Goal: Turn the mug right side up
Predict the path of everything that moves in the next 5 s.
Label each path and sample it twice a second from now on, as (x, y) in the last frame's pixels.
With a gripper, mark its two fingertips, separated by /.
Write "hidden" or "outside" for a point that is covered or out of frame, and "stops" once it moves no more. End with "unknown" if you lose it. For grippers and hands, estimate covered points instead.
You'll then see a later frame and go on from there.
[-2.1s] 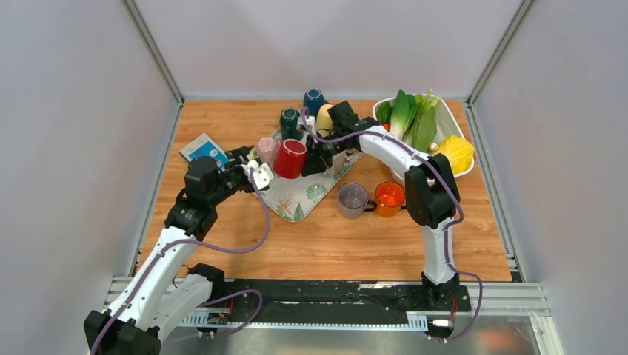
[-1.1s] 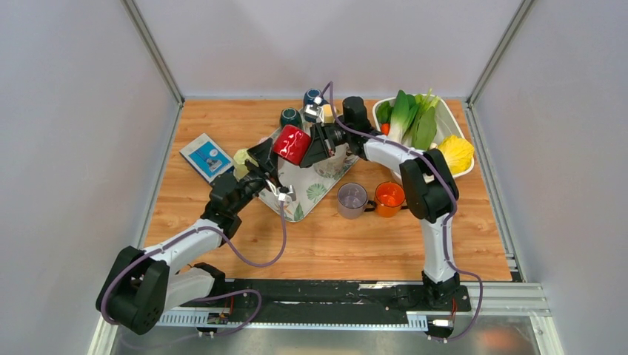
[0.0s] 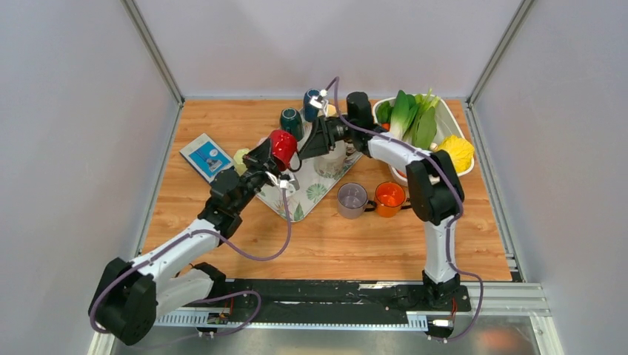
red mug: (283, 147) (283, 173) (283, 178) (281, 179) (284, 177) (342, 155) (429, 158) (431, 186) (432, 199) stops
robot's left gripper: (272, 141)/(272, 141) (274, 159)/(274, 159) (277, 168)/(277, 168) (275, 170)/(275, 170) (269, 159)/(283, 170) (272, 139)/(287, 153) (290, 137)/(302, 152) (288, 138)/(300, 154) (285, 143)/(296, 159) (283, 153)/(293, 170) (282, 158)/(292, 174)
robot's right gripper: (301, 155)/(299, 153) (320, 157)/(324, 126) (316, 190)/(311, 166) (304, 182)/(301, 169) (303, 176)/(302, 172) (354, 156)/(355, 152) (446, 179)/(449, 176) (450, 211)/(451, 208) (446, 212)/(447, 209) stops

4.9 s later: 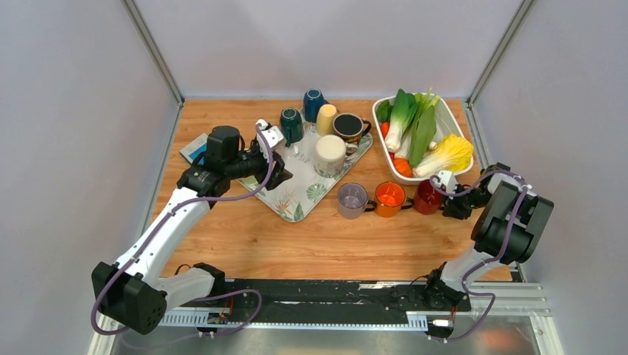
yellow mug: (327, 119) (327, 119) (327, 119) (327, 119) (327, 119) (327, 119) (326, 120) (326, 121) (324, 122) (315, 130) (310, 136)
robot's left gripper: (282, 158)/(292, 174) (281, 160)/(292, 176) (282, 160)/(292, 176) (282, 160)/(292, 176) (277, 158)/(289, 174) (262, 136)/(280, 147) (259, 146)/(276, 156) (255, 155)/(270, 166) stops
robot's right gripper: (443, 214)/(444, 211) (443, 212)/(444, 208) (442, 210)/(443, 203) (440, 208)/(442, 201) (448, 207)/(456, 188) (397, 160)/(412, 137) (345, 122)/(363, 105) (317, 116)/(335, 100) (318, 122)/(336, 108) (307, 135)/(322, 120) (303, 147)/(317, 133)

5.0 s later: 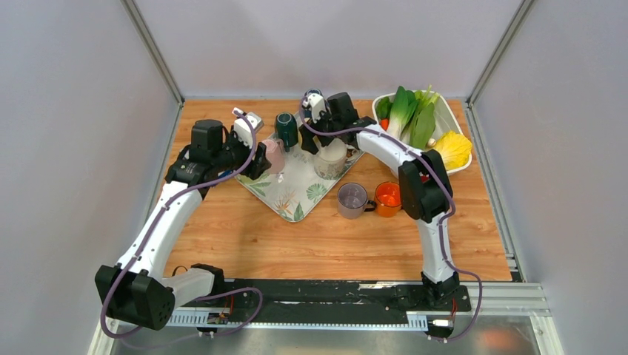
yellow mug: (310, 136) (308, 137) (308, 137) (309, 136) (310, 133) (311, 131) (310, 127) (310, 126) stops
robot's right gripper: (303, 148)/(317, 133) (309, 135)/(323, 120) (306, 138)/(320, 121) (306, 134)/(320, 121) (308, 133)/(325, 120) (313, 131)/(325, 123) (313, 128)/(325, 119) (314, 129)/(326, 120) (314, 132)/(326, 120) (316, 135)/(324, 126) (319, 135)/(321, 133)

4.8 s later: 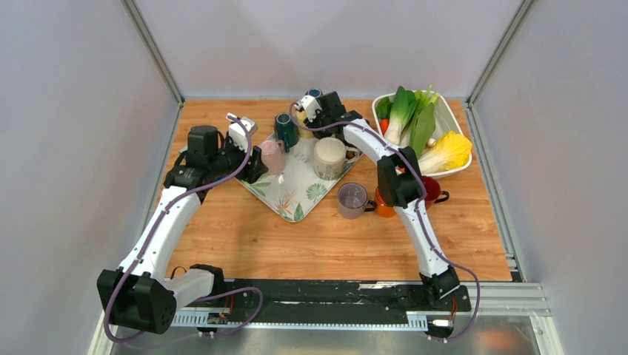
yellow mug: (306, 124) (306, 123) (306, 114) (313, 96) (304, 109) (296, 124) (289, 141) (283, 160) (278, 177) stops
robot's left gripper: (253, 159)/(267, 168) (252, 158)/(267, 167) (252, 145)/(268, 156) (263, 139)/(276, 156) (265, 132)/(276, 147) (275, 125)/(284, 138) (281, 130)/(282, 130) (269, 143)/(270, 144) (271, 167)/(272, 168) (273, 166)/(275, 167) (267, 153)/(280, 161)
robot's right gripper: (318, 135)/(321, 132) (319, 135)/(321, 133) (319, 127)/(321, 125) (322, 111)/(324, 109) (310, 140)/(310, 139) (304, 153)/(303, 153) (300, 155)/(297, 155) (322, 131)/(330, 115) (315, 175)/(315, 149) (297, 176)/(296, 164) (301, 174)/(301, 171)

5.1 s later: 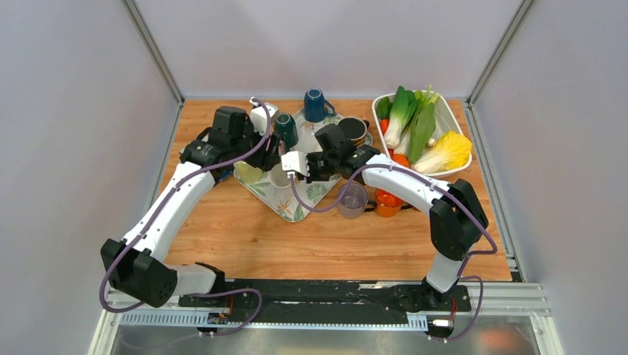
yellow mug: (281, 177) (335, 128) (451, 137) (466, 175) (462, 186) (463, 188) (464, 189) (464, 189) (464, 189) (464, 189) hidden
robot's left gripper: (266, 152)/(280, 159) (258, 134)/(276, 146) (271, 129)/(287, 141) (270, 130)/(285, 145) (268, 134)/(284, 149) (268, 133)/(283, 148) (267, 138)/(283, 154) (257, 130)/(276, 141) (265, 136)/(283, 145) (267, 141)/(284, 150) (270, 149)/(285, 157)
robot's right gripper: (304, 174)/(304, 171) (340, 146)/(342, 142) (459, 151)/(463, 149) (474, 192)/(477, 191) (468, 202)/(471, 200) (465, 203)/(468, 202) (459, 213)/(479, 205) (464, 173)/(493, 160) (380, 157)/(397, 134) (366, 160)/(380, 137) (356, 165)/(368, 141)

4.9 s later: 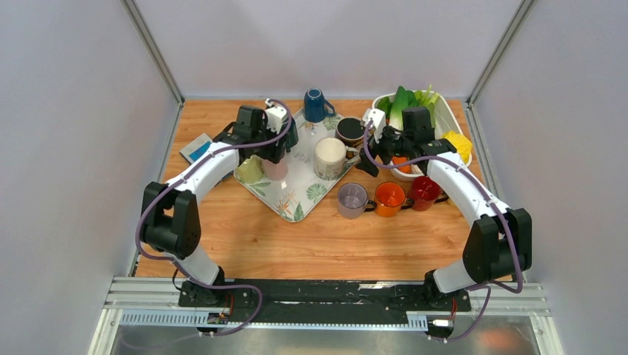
pink mug: (275, 163) (283, 168) (287, 172) (289, 174) (290, 176) (290, 176) (289, 177) (289, 184) (289, 191) (287, 193) (282, 189)
robot's left gripper: (269, 147)/(284, 155) (272, 162)/(287, 171) (274, 150)/(291, 156) (283, 163)/(296, 169) (274, 162)/(284, 175) (254, 157)/(270, 170) (241, 160)/(259, 172) (237, 161)/(257, 170) (266, 166)/(282, 178) (277, 185)/(293, 194) (276, 170)/(283, 184)
robot's right gripper: (356, 165)/(369, 141) (351, 169)/(362, 144) (345, 174)/(354, 149) (346, 175)/(355, 150) (339, 179)/(343, 152) (301, 175)/(299, 148) (293, 185)/(293, 164) (288, 195)/(298, 171) (313, 160)/(324, 138) (318, 163)/(328, 139) (327, 168)/(333, 142)

